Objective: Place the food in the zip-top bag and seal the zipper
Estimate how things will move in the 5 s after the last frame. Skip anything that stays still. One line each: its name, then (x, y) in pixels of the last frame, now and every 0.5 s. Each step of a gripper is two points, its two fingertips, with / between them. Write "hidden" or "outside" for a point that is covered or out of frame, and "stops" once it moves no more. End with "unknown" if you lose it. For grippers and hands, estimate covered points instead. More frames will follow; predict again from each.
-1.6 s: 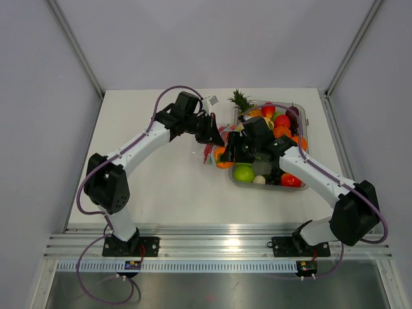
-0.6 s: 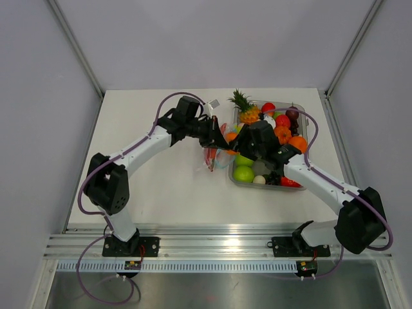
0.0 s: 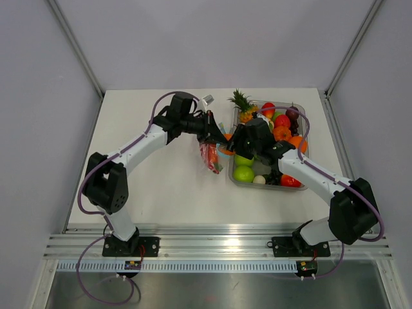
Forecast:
clear zip-top bag: (214, 149) (217, 147) (221, 146) (227, 150) (233, 153) (228, 154) (221, 150) (212, 148) (202, 159) (203, 159) (202, 155)
toy carrot: (214, 157) (217, 153) (219, 149) (227, 154) (235, 159) (230, 158) (225, 151) (215, 147) (205, 159) (204, 158) (201, 155)
orange fruit with green leaves: (229, 144) (229, 146) (230, 148) (245, 148) (260, 147) (264, 160) (263, 166) stops
robot's left gripper: (228, 142)/(228, 142) (232, 139)/(232, 139) (246, 135)/(246, 135) (247, 135)/(247, 135) (241, 144)/(241, 144) (233, 146)/(233, 146) (230, 147)/(230, 147) (204, 139)/(204, 139) (190, 155)/(190, 155) (190, 166)/(190, 166) (194, 156)/(194, 156)
robot's right gripper: (225, 146)/(235, 151) (227, 152)/(239, 153) (232, 153)/(244, 152) (236, 153)/(248, 153) (259, 150)/(271, 155) (258, 157)/(278, 163) (235, 144)/(248, 147) (219, 129)/(219, 129) (214, 148)/(214, 148) (214, 155)/(214, 155) (211, 150)/(211, 150)

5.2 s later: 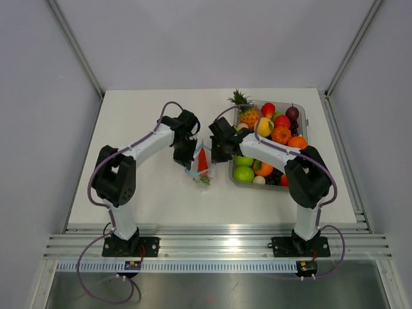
clear zip-top bag: (202, 164) (200, 161) (198, 148) (202, 160) stops
toy carrot: (203, 164) (203, 161) (197, 149) (202, 161) (205, 162) (206, 161) (206, 161) (205, 162) (204, 164) (204, 163) (205, 160)
orange fruit with green leaves: (263, 166) (263, 166) (263, 166) (263, 166) (263, 166) (263, 166) (264, 155) (242, 154) (217, 154) (214, 158) (216, 161)
robot's left gripper: (190, 168)/(190, 168) (193, 150)/(193, 150) (194, 137)/(194, 137) (198, 155)/(198, 155) (201, 155)/(201, 155) (202, 154)/(202, 154) (202, 154)/(202, 154) (202, 155)/(202, 155) (202, 156)/(202, 156) (203, 156)/(203, 156) (206, 155)/(206, 155)
robot's right gripper: (214, 161)/(214, 161) (209, 151)/(209, 151) (213, 151)/(213, 151) (215, 148)/(229, 150) (253, 159)/(272, 164) (257, 162)/(275, 167) (264, 155)/(275, 159) (227, 146)/(239, 146) (212, 152)/(224, 151) (208, 154)/(226, 153) (229, 155)/(241, 157)

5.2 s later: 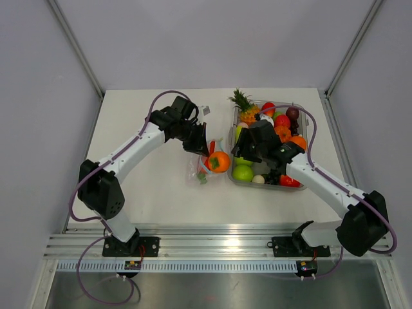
clear zip-top bag: (206, 162) (207, 161) (209, 160) (212, 159) (217, 154) (217, 153) (216, 155) (215, 151) (217, 151) (209, 157) (215, 159)
toy carrot: (207, 161) (209, 161) (211, 160) (215, 158) (221, 152) (220, 152) (218, 154) (217, 150) (219, 149) (210, 156) (217, 160)
orange fruit with green leaves: (219, 162) (221, 164) (223, 166) (227, 163) (231, 156) (234, 154) (246, 151) (267, 164) (262, 165) stops
robot's left gripper: (209, 155)/(209, 155) (215, 152)/(215, 152) (217, 152)/(217, 152) (220, 148)/(220, 148) (224, 144)/(224, 144) (225, 143)/(225, 143) (218, 150)/(218, 150) (216, 143)/(216, 143) (221, 142)/(221, 142) (213, 143)/(213, 143) (214, 151)/(214, 151)
robot's right gripper: (232, 152)/(244, 154) (223, 152)/(235, 154) (223, 152)/(226, 153) (226, 147)/(242, 152) (233, 147)/(250, 151) (233, 154)/(242, 156) (246, 146)/(256, 149) (258, 153)/(266, 154) (216, 151)/(217, 151) (204, 156)/(204, 156) (210, 157)/(212, 157)

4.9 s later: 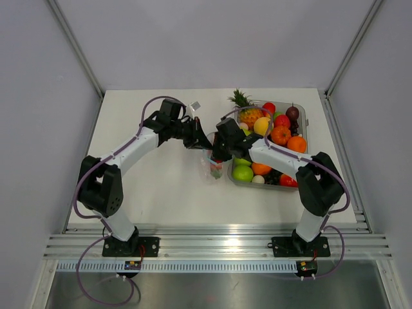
clear zip-top bag: (214, 159) (216, 162) (217, 165) (217, 167) (216, 167) (218, 159) (222, 158) (216, 165) (206, 164) (205, 161) (205, 160)
toy carrot: (217, 159) (218, 164) (219, 167) (221, 169) (220, 168) (220, 165) (224, 165) (218, 167) (200, 168) (202, 166) (205, 165)
robot's left gripper: (213, 147)/(213, 147) (215, 153)/(215, 153) (214, 153)/(214, 153) (216, 153)/(216, 153) (217, 154)/(217, 154) (215, 149)/(215, 149) (214, 148)/(214, 148) (210, 154)/(210, 154) (208, 152)/(208, 152) stops
robot's right gripper: (209, 157)/(211, 158) (216, 153)/(217, 153) (211, 166)/(212, 167) (215, 155)/(217, 155) (217, 159)/(219, 159) (209, 166)/(211, 166) (213, 153)/(214, 153) (209, 148)/(214, 148) (207, 133)/(222, 133) (253, 156)/(270, 164) (253, 161)/(269, 171)

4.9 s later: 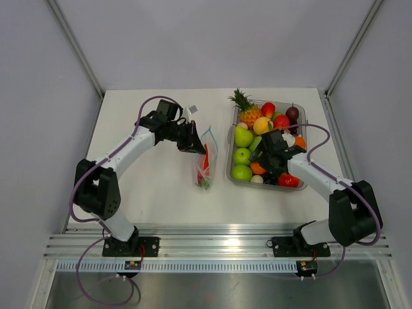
clear zip-top bag: (205, 160) (206, 160) (207, 160) (204, 161) (206, 161) (208, 159) (209, 159) (212, 154) (213, 154) (208, 158) (194, 144)
toy carrot: (205, 165) (205, 164) (206, 164) (201, 167) (202, 166) (204, 166) (205, 167) (216, 158) (218, 158) (212, 163) (185, 150)
orange fruit with green leaves: (259, 165) (247, 153) (234, 140) (221, 149) (215, 159) (214, 161) (213, 162) (215, 158) (217, 160) (214, 162) (195, 147)
robot's left gripper: (206, 152)/(206, 152) (206, 153)/(206, 153) (207, 151)/(207, 151) (207, 151)/(207, 151) (208, 150)/(208, 150) (209, 150)/(209, 150) (207, 152)/(207, 152) (195, 151)/(200, 151) (199, 154)/(199, 154) (186, 146)/(186, 146) (194, 131)/(194, 131)
robot's right gripper: (253, 160)/(269, 171) (259, 159)/(270, 166) (245, 139)/(257, 144) (214, 146)/(228, 147) (207, 159)/(225, 158) (223, 148)/(238, 148) (226, 154)/(226, 154) (222, 147)/(222, 147) (222, 149)/(222, 149) (222, 150)/(222, 150) (212, 150)/(212, 150)

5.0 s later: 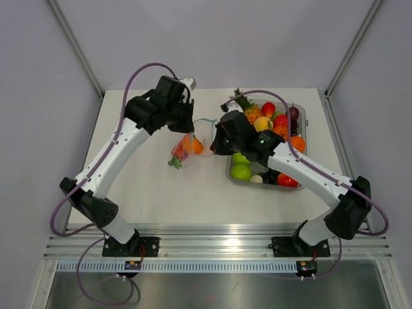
clear zip-top bag: (192, 142) (202, 158) (206, 161) stops
toy carrot: (182, 149) (197, 160) (201, 162) stops
orange fruit with green leaves: (192, 145) (203, 162) (207, 166) stops
green apple: (241, 173) (241, 173) (241, 173) (240, 172) (238, 171) (243, 169) (238, 171) (238, 171) (237, 171) (238, 170) (248, 168)
robot's left gripper: (194, 130)/(194, 130) (196, 148)/(196, 148) (199, 149)/(199, 149) stops
robot's right gripper: (212, 148)/(212, 148) (216, 158)/(220, 158) (237, 143)/(254, 147) (236, 163)/(253, 166) (234, 170)/(248, 171) (240, 164)/(254, 166) (242, 155)/(255, 157) (233, 164)/(251, 165) (229, 171)/(246, 171) (232, 170)/(249, 171) (241, 166)/(259, 166)

